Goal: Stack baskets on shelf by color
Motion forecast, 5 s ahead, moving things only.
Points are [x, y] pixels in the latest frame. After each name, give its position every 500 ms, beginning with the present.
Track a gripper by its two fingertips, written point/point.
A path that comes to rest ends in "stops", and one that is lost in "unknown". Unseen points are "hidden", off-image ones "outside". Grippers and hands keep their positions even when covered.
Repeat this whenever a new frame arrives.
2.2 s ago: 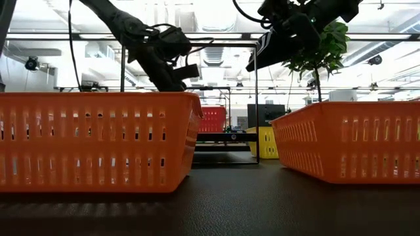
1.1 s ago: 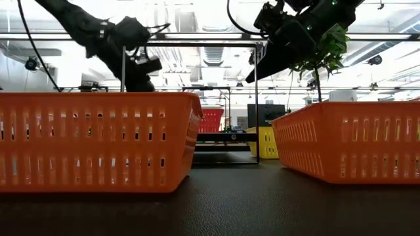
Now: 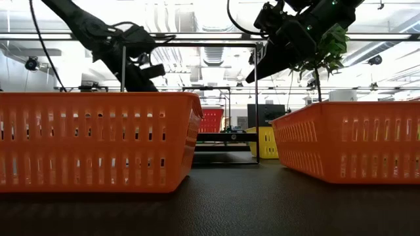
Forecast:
yellow plastic basket: [283, 142] [283, 142] [283, 142] [283, 142] [283, 142] [283, 142] [283, 142] [283, 142] [282, 138] [268, 111] [238, 61]
left gripper: [161, 111]/[164, 110] [146, 111]/[148, 110] [149, 103]/[152, 102] [152, 95]/[155, 93] [148, 78]/[151, 76] [141, 58]/[144, 56] [140, 55]/[143, 52] [140, 53]/[144, 50] [141, 51]/[145, 48] [140, 42]/[143, 39] [134, 28]/[136, 24]
right gripper: [248, 83]/[245, 80] [248, 83]/[245, 80] [248, 83]/[245, 80] [248, 83]/[245, 80] [256, 85]/[253, 82] [266, 88]/[263, 85] [280, 92]/[277, 90] [302, 121]/[292, 117] [305, 133]/[297, 130] [285, 106]/[283, 105] [246, 57]/[243, 56]

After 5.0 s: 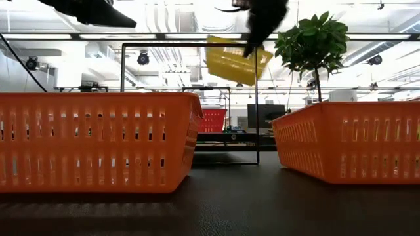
yellow plastic basket: [238, 61] [202, 83] [200, 107] [199, 112] [199, 115] hidden hidden hidden hidden hidden hidden
left gripper: [134, 28]/[136, 24] [135, 29]/[137, 26] [135, 29]/[137, 26] [135, 27]/[138, 24] [136, 25]/[139, 22] [138, 25]/[141, 22] [130, 23]/[133, 21] [120, 22]/[124, 21] [94, 17]/[105, 18] [5, 6]/[20, 7] outside
right gripper: [246, 57]/[243, 56] [208, 83]/[205, 81] [205, 105]/[203, 103] [204, 106]/[202, 103] [203, 102]/[201, 99] [202, 80]/[200, 77] outside outside outside outside outside

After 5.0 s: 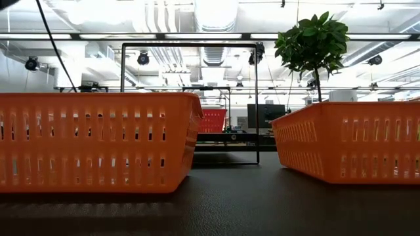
orange plastic basket: [91, 142] [91, 142] [91, 142] [77, 142] [79, 90] hidden [167, 1] [157, 43] [146, 68] [151, 82] [153, 93]
left gripper: outside outside [23, 71]/[36, 68] [10, 138]/[21, 136] [20, 60]/[28, 60] outside outside [137, 39]/[140, 37] [124, 62]/[127, 60] [129, 76]/[133, 73] [130, 89]/[134, 86]
right gripper: outside [264, 9]/[262, 4] [264, 10]/[262, 5] [264, 10]/[262, 5] [265, 14]/[264, 9] [267, 18]/[265, 14] [271, 25]/[269, 21] [273, 31]/[271, 27] [274, 39]/[272, 35] stops

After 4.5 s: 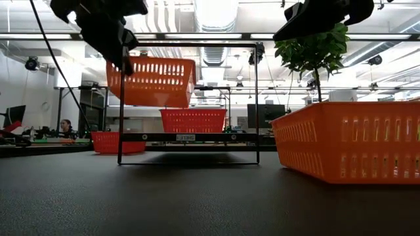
orange plastic basket: [151, 82] [153, 93] [154, 106] [156, 114] [164, 114] [178, 114] [193, 114] [201, 114] stops
black metal shelf: [189, 108] [189, 108] [192, 108] [199, 107] [203, 107] stops
left gripper: [129, 76]/[133, 73] [130, 89]/[134, 86] [135, 96]/[139, 94] [133, 83]/[137, 80] [126, 69]/[131, 65] [136, 83]/[141, 79] [147, 96]/[151, 93] [155, 98]/[159, 95] [159, 81]/[163, 77] [160, 78]/[164, 74] [157, 98]/[160, 94]
right gripper: [275, 41]/[273, 37] [275, 41]/[273, 37] [275, 40]/[273, 36] [274, 39]/[272, 35] [273, 38]/[271, 34] [274, 40]/[272, 36] [274, 41]/[272, 37] [270, 42]/[268, 38] [259, 43]/[257, 39] [251, 49]/[249, 46] [249, 64]/[246, 61]

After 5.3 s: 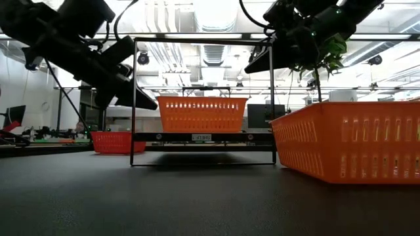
orange plastic basket: [362, 142] [362, 142] [362, 142] [362, 142] [362, 142] [362, 142] [363, 142] [362, 108] [358, 24] [281, 1] [234, 32]
left gripper: [155, 110]/[157, 106] [155, 103]/[158, 99] [156, 95]/[158, 91] [155, 93]/[158, 90] [154, 80]/[156, 76] [151, 65]/[153, 61] [150, 59]/[152, 55] [150, 54]/[152, 50] [150, 44]/[152, 41] [148, 39]/[150, 35] [148, 40]/[150, 36]
right gripper: [247, 73]/[244, 69] [246, 71]/[244, 68] [248, 69]/[246, 65] [270, 55]/[266, 48] outside [353, 65]/[398, 66] [366, 101]/[393, 103] [367, 100]/[375, 101] [337, 7]/[343, 7] outside [229, 21]/[232, 20]

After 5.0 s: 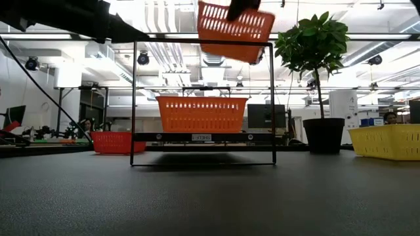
orange plastic basket: [234, 32] [222, 56] [210, 80] [203, 76] [200, 77] [200, 84] [200, 86] [198, 85] [196, 90] stops
right gripper: [229, 21]/[232, 20] [218, 49]/[221, 47] [207, 76]/[209, 74] [199, 68]/[202, 66] [195, 69]/[198, 67] [195, 71]/[200, 71] [198, 60]/[201, 59] [198, 63]/[201, 61] [197, 71]/[200, 70] [193, 69]/[197, 68] [193, 60]/[196, 60]

